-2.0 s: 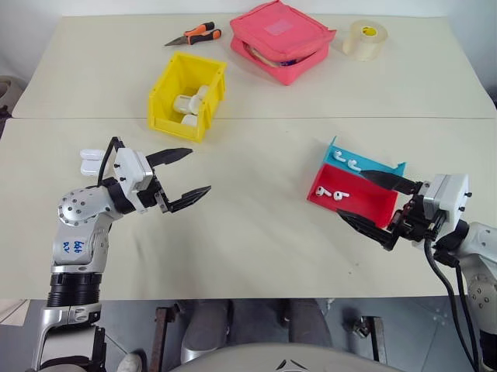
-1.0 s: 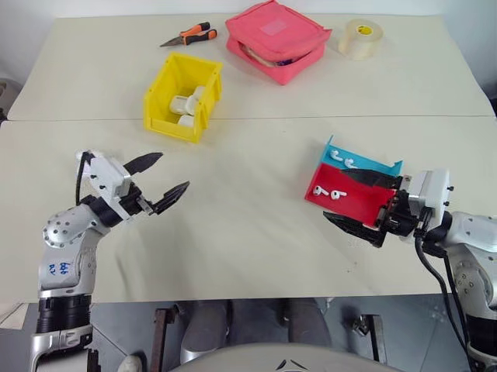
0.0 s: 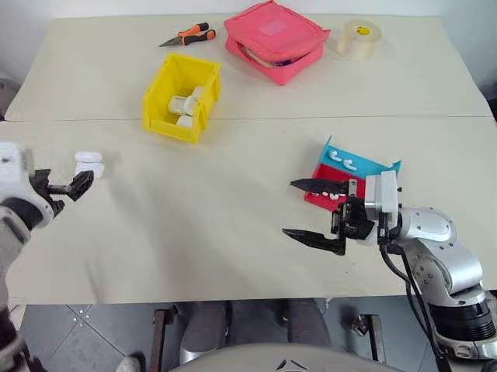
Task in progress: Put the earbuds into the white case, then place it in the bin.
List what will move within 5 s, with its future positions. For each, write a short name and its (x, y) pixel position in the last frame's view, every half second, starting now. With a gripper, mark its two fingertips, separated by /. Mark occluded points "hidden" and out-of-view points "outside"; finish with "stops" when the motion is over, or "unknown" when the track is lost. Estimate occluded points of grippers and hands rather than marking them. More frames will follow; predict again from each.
white earbud charging case: (89, 165) (82, 168) (85, 167) (101, 166) (206, 170) (287, 168) (286, 177) (278, 183) (276, 182) stops
left gripper: (78, 177)/(93, 171) (92, 164)/(103, 168) (95, 167)/(107, 171) (105, 167)/(119, 170) (200, 160)/(223, 185) (294, 151)/(302, 192) (293, 160)/(300, 202) (283, 166)/(292, 205) (281, 165)/(291, 204) stops
right gripper: (290, 183)/(282, 230) (291, 178)/(281, 226) (293, 177)/(280, 222) (293, 177)/(280, 222) (330, 177)/(315, 219) (415, 215)/(388, 250) (385, 198)/(367, 235) (340, 182)/(330, 216) (340, 184)/(333, 212) (341, 185)/(336, 207) (342, 187)/(339, 204)

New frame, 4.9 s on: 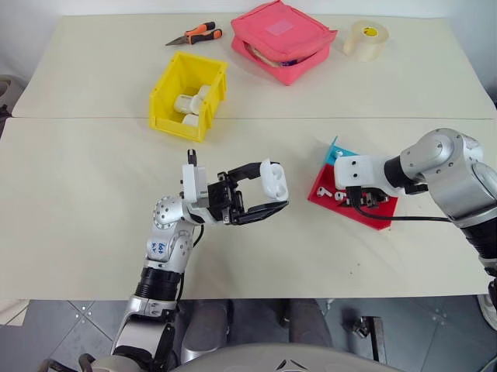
white earbud charging case: (274, 181) (273, 181) (272, 178) (271, 174) (271, 173) (270, 173) (272, 174) (273, 172) (263, 184) (255, 192) (260, 188)
white earbud: (341, 196) (343, 195) (339, 183) (309, 151) (292, 149) (280, 154) (276, 160) (278, 164) (267, 175) (258, 184) (263, 180)
left gripper: (280, 164)/(289, 202) (279, 164)/(288, 204) (278, 161)/(287, 200) (277, 161)/(285, 197) (277, 161)/(284, 196) (276, 161)/(284, 197) (277, 162)/(285, 198) (280, 158)/(286, 196) (269, 169)/(275, 206) (260, 176)/(268, 213) (266, 172)/(274, 209)
right gripper: (342, 186)/(339, 205) (342, 191)/(340, 201) (337, 178)/(335, 187) (310, 141)/(303, 153) (293, 138)/(286, 151) (281, 145)/(273, 156) (278, 148)/(270, 167) (284, 143)/(273, 181) (361, 165)/(342, 198) (416, 171)/(392, 203) (384, 155)/(369, 184)

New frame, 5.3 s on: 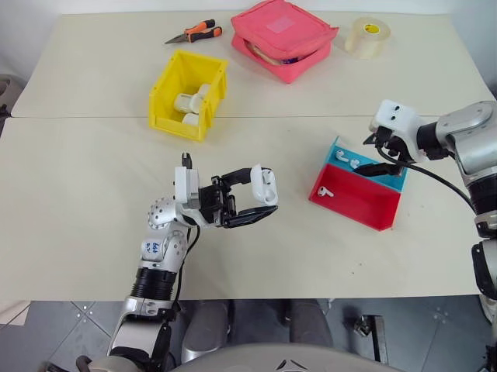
white earbud charging case: (264, 185) (265, 185) (265, 185) (267, 184) (270, 181) (277, 171) (281, 162) (281, 159) (280, 158) (272, 168) (261, 183)
white earbud: (267, 177) (268, 177) (268, 177) (270, 175) (274, 173) (281, 163) (285, 154) (285, 152) (283, 151) (275, 161) (265, 177)
white earbud: (356, 164) (352, 167) (351, 167) (350, 167) (356, 156) (348, 137) (311, 147) (289, 160) (286, 163) (277, 174) (265, 191)
left gripper: (270, 170)/(278, 207) (270, 170)/(279, 207) (271, 169)/(279, 206) (273, 167)/(281, 206) (277, 164)/(284, 204) (283, 155)/(291, 194) (287, 148)/(295, 185) (286, 146)/(295, 182) (285, 145)/(294, 180) (276, 154)/(283, 189) (265, 169)/(268, 202)
right gripper: (363, 143)/(353, 170) (354, 153)/(351, 175) (350, 159)/(348, 173) (348, 162)/(346, 171) (353, 152)/(351, 160) (349, 128)/(344, 136) (314, 133)/(309, 142) (294, 146)/(289, 154) (291, 148)/(286, 156) (290, 158)/(286, 164) (289, 172)/(288, 177)

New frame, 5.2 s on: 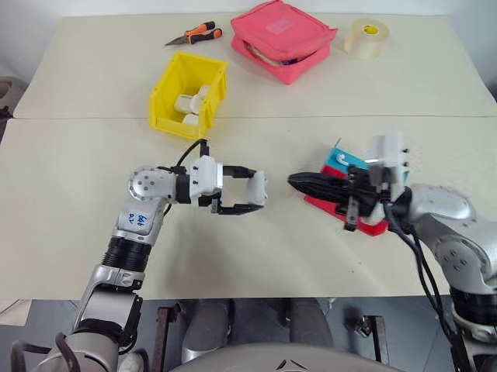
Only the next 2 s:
white earbud charging case: (257, 188) (264, 188) (206, 166) (185, 129) (177, 90)
white earbud: (261, 182) (266, 182) (204, 160) (182, 125) (173, 87)
white earbud: (261, 196) (266, 196) (210, 172) (190, 132) (182, 90)
left gripper: (261, 174)/(263, 206) (267, 172)/(270, 207) (201, 155)/(218, 177) (176, 122)/(199, 135) (165, 88)/(193, 92)
right gripper: (289, 177)/(288, 181) (289, 197)/(288, 201) (334, 170)/(316, 195) (349, 155)/(322, 187) (354, 146)/(322, 181)

